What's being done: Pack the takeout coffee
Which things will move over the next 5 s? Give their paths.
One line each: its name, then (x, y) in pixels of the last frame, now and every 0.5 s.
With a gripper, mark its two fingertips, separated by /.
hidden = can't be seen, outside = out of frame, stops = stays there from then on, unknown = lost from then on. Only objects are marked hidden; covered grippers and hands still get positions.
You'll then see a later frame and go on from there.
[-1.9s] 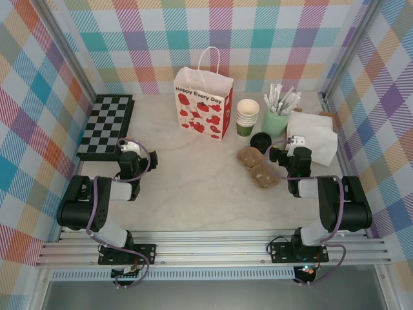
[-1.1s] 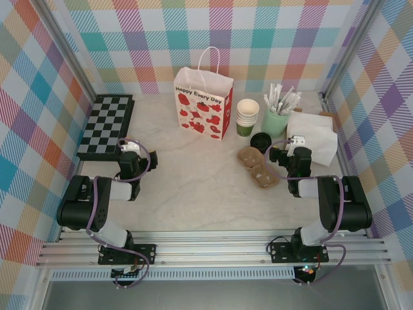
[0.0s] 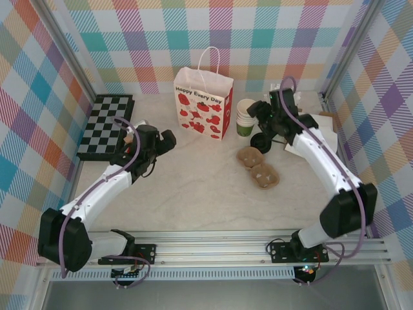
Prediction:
green paper cup: (247, 112) (247, 112) (247, 112) (247, 104) (248, 96) (248, 88) (224, 129) (204, 162) (202, 165) stops
robot's left gripper: (148, 147)/(169, 136) (149, 152)/(169, 141) (147, 152)/(167, 141) (146, 153)/(167, 142) (145, 151)/(166, 140) (149, 142)/(170, 131) (149, 145)/(170, 135) (157, 160)/(177, 150) (161, 161)/(181, 151) (163, 162)/(182, 151) (170, 166)/(190, 155)
robot's right gripper: (251, 112)/(261, 127) (251, 110)/(254, 117) (250, 112)/(253, 117) (252, 114)/(252, 114) (254, 104)/(254, 104) (260, 92)/(260, 93) (230, 133)/(231, 134) (214, 157)/(214, 157) (211, 161)/(213, 161) (214, 152)/(229, 155) (263, 152)/(274, 156)

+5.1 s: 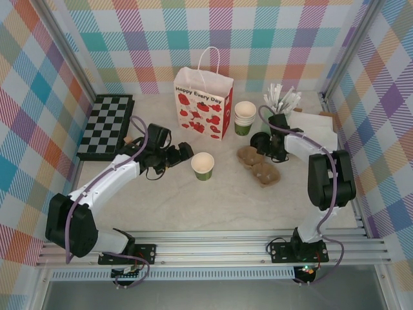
black cup lid: (261, 141) (259, 139) (259, 137) (259, 136) (252, 134) (232, 136) (226, 136) stops
robot's left gripper: (170, 165)/(190, 155) (169, 164)/(189, 154) (168, 165)/(188, 155) (169, 165)/(189, 155) (181, 155)/(199, 147) (209, 132)/(223, 129) (214, 133)/(224, 133) (218, 133)/(218, 133) (216, 133)/(216, 133) (217, 131)/(218, 131) (217, 130)/(219, 131)
robot's right gripper: (261, 151)/(273, 155) (261, 140)/(273, 143) (265, 138)/(271, 140) (268, 137)/(269, 137) (268, 136)/(269, 136) (240, 136)/(241, 136) (235, 133)/(236, 133) (226, 133)/(239, 132) (233, 134)/(243, 131) (231, 134)/(239, 131) (233, 132)/(234, 131)

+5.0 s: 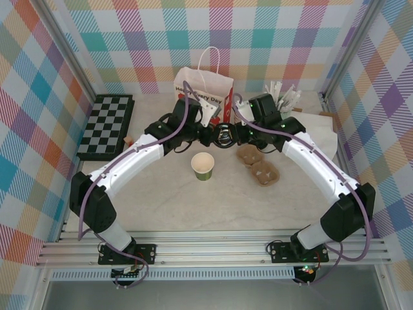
black cup lid: (225, 136) (219, 127) (202, 131) (198, 140) (197, 144) (195, 145) (190, 141) (188, 142) (187, 142) (188, 141) (191, 139)
robot's left gripper: (217, 130)/(219, 131) (171, 122)/(189, 122) (185, 131)/(194, 129) (190, 140)/(192, 140) (191, 144)/(192, 144) (184, 140)/(184, 139) (183, 146)/(183, 145) (183, 147)/(183, 146) (182, 146)/(182, 146) (182, 146)/(182, 146) (178, 140)/(178, 140)
robot's right gripper: (233, 131)/(234, 131) (230, 117)/(231, 114) (206, 122)/(207, 121) (200, 137)/(200, 136) (196, 140)/(197, 139) (195, 141)/(196, 140) (190, 137)/(190, 136) (184, 138)/(184, 138) (184, 136)/(185, 136) (183, 136)/(183, 136) (188, 134)/(188, 133)

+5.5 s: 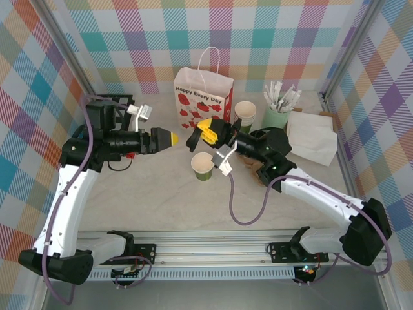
black cup lid: (195, 137) (190, 135) (186, 133) (184, 132) (185, 132) (185, 132) (184, 129) (183, 129) (180, 130) (178, 136) (186, 144)
robot's left gripper: (169, 142)/(178, 140) (173, 130)/(178, 122) (177, 132)/(178, 128) (177, 139)/(178, 135) (178, 138)/(178, 135) (178, 136)/(178, 133) (178, 133)/(179, 130) (177, 132)/(178, 128) (177, 132)/(177, 132) (170, 137)/(170, 137) (190, 159)/(190, 159)
robot's right gripper: (198, 127)/(199, 126) (201, 116)/(202, 114) (189, 123)/(190, 122) (185, 126)/(185, 125) (185, 126)/(186, 125) (185, 125)/(186, 124) (185, 122)/(185, 121) (184, 122)/(184, 121) (180, 123)/(181, 123) (204, 129)/(216, 99) (223, 153)/(240, 160)

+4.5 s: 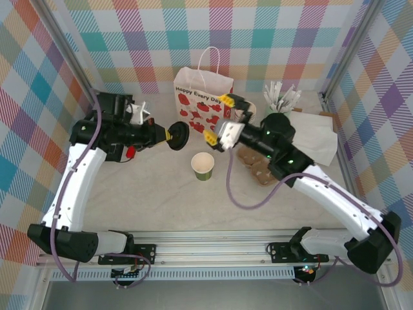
black cup lid: (178, 136) (186, 144) (194, 152) (203, 160) (202, 160) stops
robot's left gripper: (170, 137)/(170, 137) (190, 159)/(190, 159) (193, 158)/(193, 158) (195, 157)/(195, 157) (195, 158)/(195, 158) (195, 160)/(195, 160) (195, 162)/(195, 162) (195, 159)/(195, 159) stops
robot's right gripper: (206, 129)/(218, 99) (223, 153)/(240, 161) (215, 160)/(226, 169) (214, 160)/(222, 167) (213, 162)/(220, 167) (211, 165)/(218, 170) (212, 168)/(217, 171) (220, 155)/(226, 161) (212, 158)/(216, 162) (212, 159)/(215, 162) (205, 153)/(210, 157)

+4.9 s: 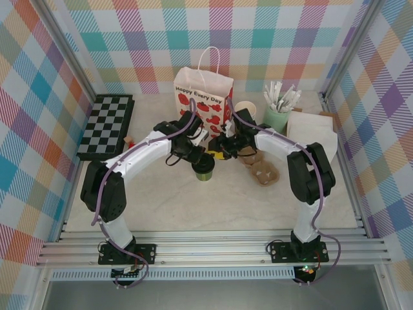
green paper cup: (203, 167) (203, 167) (204, 169) (205, 172) (206, 176) (206, 179) (217, 180) (225, 181) stops
black cup lid: (203, 163) (203, 163) (204, 165) (204, 168) (205, 171) (206, 174) (217, 175) (226, 176) stops
brown pulp cup carrier: (257, 165) (257, 165) (257, 165) (248, 163) (228, 157) (221, 154) stops
robot's left gripper: (197, 158)/(197, 158) (197, 159)/(197, 159) (197, 159)/(197, 159) (197, 165)/(197, 165) (198, 168)/(198, 168) (198, 170)/(198, 170) (209, 171)/(209, 171) (220, 173)/(220, 173) (221, 173)/(221, 173) (218, 160)/(225, 161) (174, 170)/(197, 166)
robot's right gripper: (207, 152)/(211, 156) (205, 154)/(210, 157) (240, 147)/(258, 159) (237, 166)/(255, 177) (200, 158)/(218, 165) (218, 153)/(237, 161) (238, 163)/(256, 170) (231, 175)/(245, 182) (231, 176)/(242, 184) (230, 176)/(243, 184) (227, 174)/(244, 180)

